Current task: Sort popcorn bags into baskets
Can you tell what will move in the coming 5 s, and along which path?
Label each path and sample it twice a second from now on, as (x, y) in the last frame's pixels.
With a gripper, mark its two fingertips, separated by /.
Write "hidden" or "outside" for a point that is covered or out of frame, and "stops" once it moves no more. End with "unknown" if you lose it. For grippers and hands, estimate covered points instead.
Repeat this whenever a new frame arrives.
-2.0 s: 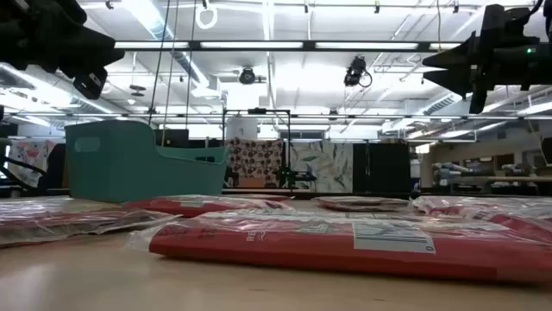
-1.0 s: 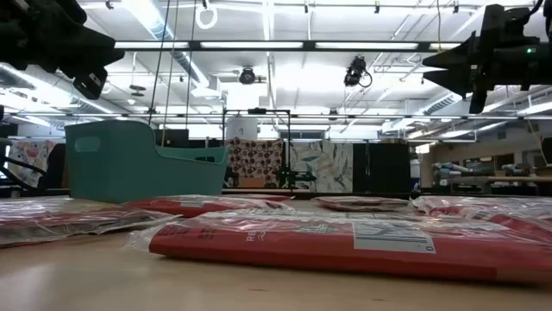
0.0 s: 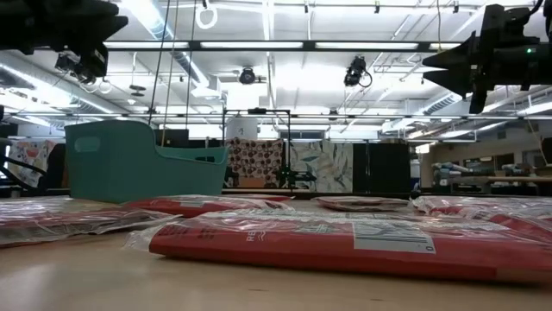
red popcorn bag: (248, 200) (248, 200) (248, 200) (248, 200) (248, 200) (248, 200) (248, 200) (245, 197) (242, 191) (229, 173) (204, 123)
robot's left gripper: (126, 19)/(119, 8) (125, 12)/(118, 1) (129, 4)/outside (138, 29)/(137, 22) (169, 44)/(169, 39) (177, 26)/(177, 22) (179, 26)/(179, 23) (171, 44)/(172, 41) (167, 47)/(168, 45) (167, 50)/(168, 48) (168, 45)/(168, 43)
robot's right gripper: (421, 64)/(422, 76) (422, 56)/(420, 69) (404, 88)/(403, 98) (367, 105)/(370, 113) (329, 133)/(331, 135) (280, 158)/(283, 153) (267, 206)/(263, 188) (251, 203)/(248, 188) (248, 200)/(248, 199) (253, 163)/(253, 163) (218, 97)/(218, 97)

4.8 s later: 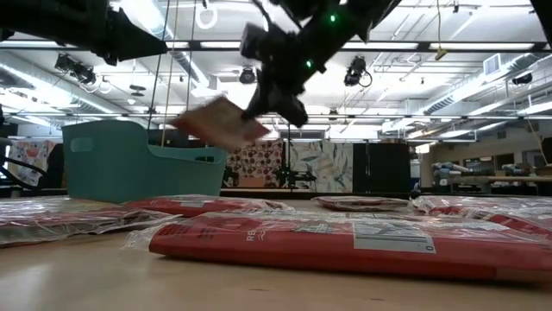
red popcorn bag: (220, 124) (181, 122) (158, 121) hidden hidden hidden hidden hidden hidden hidden hidden
red popcorn bag: (486, 207) (486, 207) (486, 207) (486, 207) (486, 207) (486, 207) (486, 207) (485, 207) (483, 207) (481, 207) (472, 192)
robot's right gripper: (243, 116)/(243, 116) (197, 104)/(198, 103) (171, 140)/(172, 136) (197, 127)/(199, 120) (247, 143)/(247, 139) (314, 158)/(310, 154) (413, 154)/(408, 161) (497, 180)/(483, 191) (487, 200)/(478, 204) (488, 206)/(485, 207) (473, 182)/(473, 182)

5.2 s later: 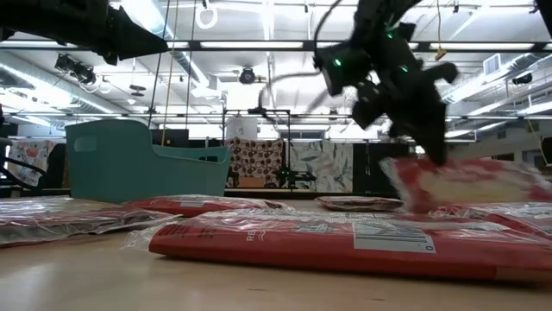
red popcorn bag: (468, 185) (384, 193) (300, 200) (300, 200) (300, 200) (300, 200) (300, 200) (285, 189) (271, 177) (253, 162) (225, 132)
robot's left gripper: (168, 46)/(168, 44) (168, 46)/(168, 43) (168, 46)/(168, 43) (168, 46)/(168, 44) (168, 45)/(168, 42) (166, 57)/(167, 54) (162, 61)/(161, 56) (162, 61)/(162, 57) (162, 61)/(162, 57) (164, 56)/(163, 51) (167, 30)/(167, 27)
robot's right gripper: (442, 160)/(442, 160) (354, 121)/(354, 121) (268, 81)/(268, 82) (270, 112)/(269, 116) (278, 131)/(270, 133) (265, 165)/(259, 150) (275, 198)/(272, 174) (300, 214)/(294, 190) (304, 193)/(304, 192) (283, 128)/(282, 127) (238, 85)/(237, 84)

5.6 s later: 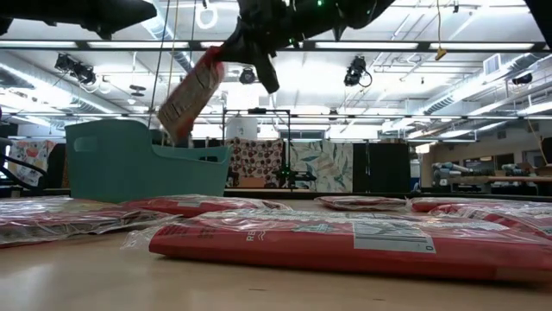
red popcorn bag: (191, 96) (180, 103) (153, 116) (155, 122) (155, 124) (150, 117) (157, 170) hidden hidden hidden hidden
robot's left gripper: (156, 10)/(156, 7) (159, 15)/(159, 13) (160, 17)/(160, 15) (160, 17)/(160, 15) (160, 17)/(160, 15) (159, 16)/(160, 13) (160, 19)/(160, 16) (160, 19)/(160, 16) (161, 28)/(161, 24) (169, 52)/(169, 47) (163, 59)/(161, 53)
robot's right gripper: (211, 55)/(211, 55) (187, 68)/(187, 67) (162, 81)/(162, 80) (177, 117)/(177, 115) (163, 88)/(163, 86) (164, 75)/(164, 74) (194, 146)/(194, 139) (211, 125)/(212, 117) (203, 108)/(202, 110) (224, 138)/(227, 140) (236, 162)/(242, 164)

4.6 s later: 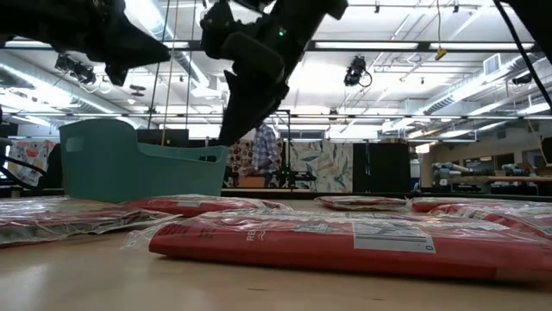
red popcorn bag: (205, 206) (205, 206) (205, 206) (205, 206) (205, 206) (205, 206) (209, 204) (217, 200) (224, 196) (231, 189) (240, 170)
red popcorn bag: (350, 245) (350, 245) (350, 245) (350, 245) (350, 245) (350, 245) (345, 246) (334, 247) (324, 248) stops
robot's left gripper: (171, 57)/(170, 51) (162, 61)/(160, 55) (173, 92)/(171, 87) (187, 137)/(186, 135) (180, 181)/(180, 182) (185, 186)/(184, 188) (174, 199)/(171, 202) (196, 206)/(194, 209) (202, 210)/(200, 212) (197, 208)/(194, 210) (193, 149)/(188, 151)
robot's right gripper: (223, 141)/(227, 142) (245, 171)/(250, 172) (312, 195)/(309, 189) (317, 187)/(311, 178) (300, 196)/(289, 181) (292, 186)/(282, 170) (302, 196)/(289, 180) (308, 210)/(295, 193) (284, 210)/(274, 191) (265, 179)/(262, 171) (275, 149)/(275, 148)

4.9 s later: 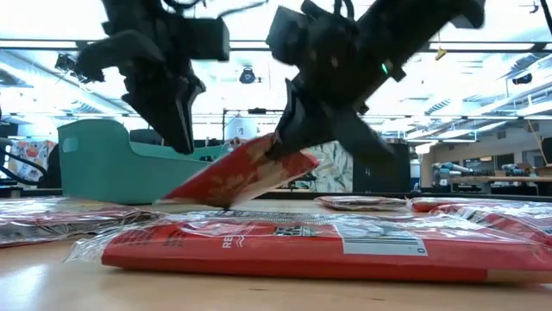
red popcorn bag: (240, 174) (239, 144) (239, 142) (233, 141) (211, 127) (185, 109) (168, 107) (164, 127) (160, 147) hidden hidden
robot's left gripper: (192, 153)/(188, 154) (219, 130)/(212, 135) (225, 137)/(221, 138) (219, 139)/(218, 139) (199, 103)/(199, 101) (184, 87)/(185, 86) (162, 97)/(163, 96) (159, 120)/(160, 118) (156, 132)/(160, 130) (153, 131)/(160, 127) (209, 102)/(211, 96)
robot's right gripper: (272, 155)/(272, 153) (276, 110)/(276, 110) (272, 106)/(272, 106) (279, 98)/(278, 100) (327, 82)/(324, 85) (319, 98)/(318, 100) (321, 98)/(319, 100) (326, 91)/(323, 94) (329, 88)/(325, 92) (329, 87)/(325, 91) (347, 128)/(344, 128)

